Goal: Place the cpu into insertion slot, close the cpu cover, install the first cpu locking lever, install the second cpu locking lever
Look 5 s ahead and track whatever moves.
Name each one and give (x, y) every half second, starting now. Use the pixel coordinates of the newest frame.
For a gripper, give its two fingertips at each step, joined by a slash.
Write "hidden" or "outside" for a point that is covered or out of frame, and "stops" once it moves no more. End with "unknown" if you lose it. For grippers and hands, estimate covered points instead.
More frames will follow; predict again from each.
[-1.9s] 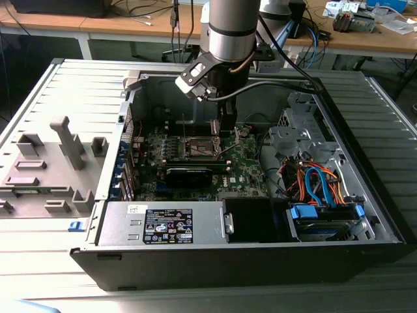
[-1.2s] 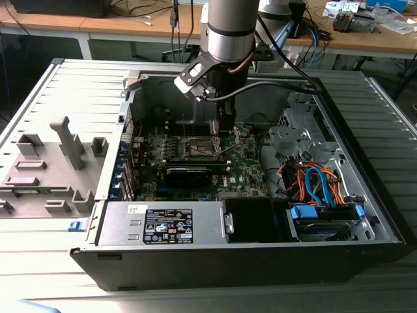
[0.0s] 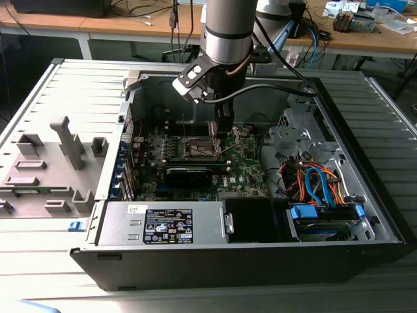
silver CPU chip: (214, 128) (213, 129) (213, 129) (212, 130) (211, 130) (211, 131) (210, 131) (210, 132) stops
gripper: (221, 137)/(220, 123) (221, 138)/(219, 124) (219, 140)/(218, 126) (219, 140)/(217, 126) (217, 140)/(216, 126) (217, 141)/(216, 126) (217, 141)/(216, 127) stops

